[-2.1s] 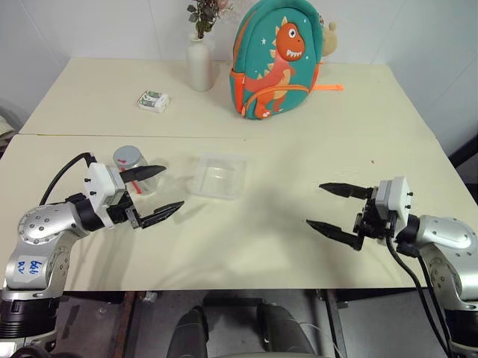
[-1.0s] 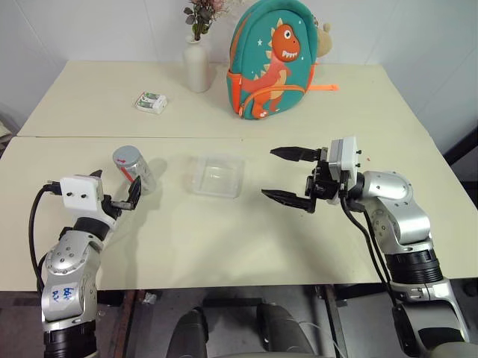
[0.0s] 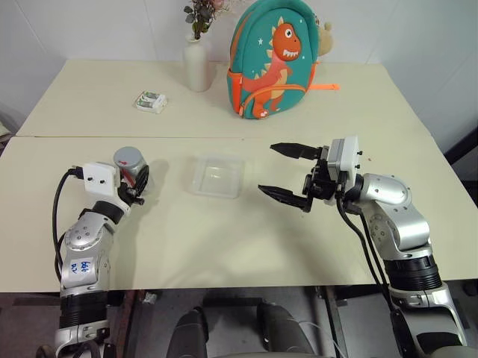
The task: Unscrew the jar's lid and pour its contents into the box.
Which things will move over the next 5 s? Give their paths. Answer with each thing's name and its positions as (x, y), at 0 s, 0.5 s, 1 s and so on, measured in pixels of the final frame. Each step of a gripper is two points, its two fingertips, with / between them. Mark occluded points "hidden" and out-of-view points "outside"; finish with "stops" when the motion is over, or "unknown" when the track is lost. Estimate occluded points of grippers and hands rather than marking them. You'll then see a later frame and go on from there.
silver jar with red stripe: (135, 172) (188, 187) (220, 192) (223, 192) (224, 193) (225, 193) (229, 200) (230, 203) (215, 194) (218, 189) (219, 187)
gray lid with red mark: (128, 157) (183, 169) (219, 173) (222, 175) (222, 175) (224, 176) (229, 185) (229, 190) (213, 179) (217, 173) (217, 171)
left gripper: (119, 162)/(148, 165) (181, 174)/(203, 189) (217, 178)/(233, 196) (220, 179)/(236, 196) (221, 179)/(237, 196) (223, 179)/(240, 197) (228, 185)/(243, 210) (227, 188)/(243, 214) (213, 179)/(228, 202) (215, 175)/(231, 196) (216, 173)/(232, 193)
right gripper: (270, 147)/(258, 186) (259, 139)/(246, 177) (214, 147)/(201, 184) (215, 150)/(202, 184) (215, 155)/(203, 183) (212, 162)/(206, 185) (209, 172)/(213, 202) (211, 177)/(218, 211) (213, 156)/(216, 199) (198, 148)/(194, 189) (207, 143)/(204, 183)

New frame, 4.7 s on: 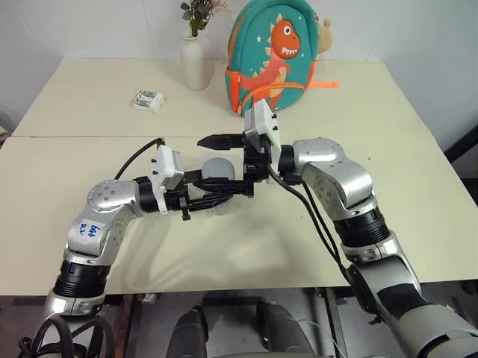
right gripper: (197, 144)/(192, 183) (214, 142)/(212, 182) (231, 140)/(230, 178) (209, 148)/(204, 186) (202, 143)/(196, 181) (249, 134)/(240, 165) (240, 136)/(235, 171) (213, 144)/(209, 181) (212, 145)/(207, 181) (226, 145)/(223, 180) (242, 146)/(240, 179)

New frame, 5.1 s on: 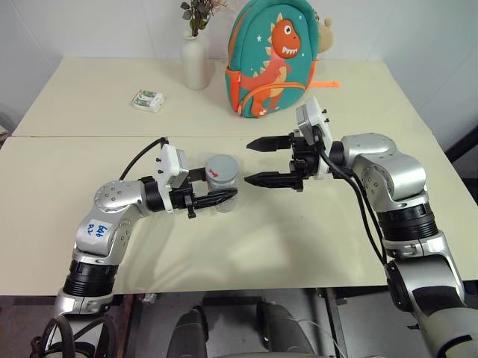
silver jar with red stripe: (223, 184) (223, 184) (223, 184) (223, 185) (223, 186) (208, 188) (201, 185) (184, 183) (163, 165) (173, 150) (189, 136)
gray lid with red mark: (222, 169) (222, 169) (222, 169) (221, 169) (236, 136) (292, 170) (302, 188) (302, 191) (302, 192) (304, 192) (306, 192)
left gripper: (220, 172)/(238, 191) (220, 172)/(238, 191) (220, 172)/(238, 191) (220, 173)/(238, 192) (220, 173)/(238, 192) (204, 176)/(224, 193) (196, 173)/(217, 189) (179, 171)/(201, 187) (156, 154)/(179, 167) (170, 146)/(189, 151) (195, 140)/(207, 138)
right gripper: (246, 146)/(243, 179) (225, 149)/(225, 183) (212, 151)/(213, 188) (209, 154)/(210, 182) (226, 122)/(222, 145) (291, 159)/(278, 173) (306, 172)/(289, 187) (278, 128)/(271, 165) (260, 125)/(257, 165) (258, 126)/(253, 162) (259, 124)/(251, 157)

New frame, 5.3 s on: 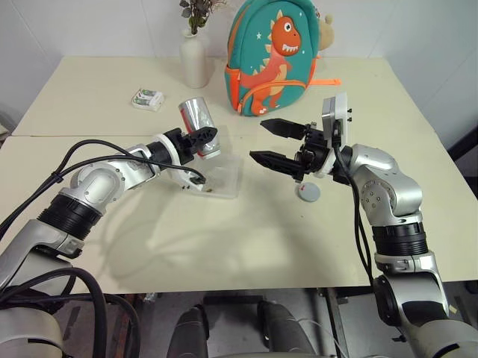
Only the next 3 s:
silver jar with red stripe: (199, 128) (182, 119) (133, 121) (83, 149) (68, 168) stops
gray lid with red mark: (308, 192) (307, 191) (302, 190) (297, 189) stops
left gripper: (209, 137)/(217, 131) (189, 127)/(196, 115) (128, 122)/(141, 110) (70, 141)/(94, 140) (50, 167)/(83, 166) (53, 184)/(95, 192) (66, 191)/(104, 211)
right gripper: (260, 123)/(249, 154) (260, 125)/(248, 155) (257, 126)/(247, 157) (255, 131)/(248, 165) (251, 138)/(245, 173) (254, 140)/(249, 177) (261, 143)/(255, 180)

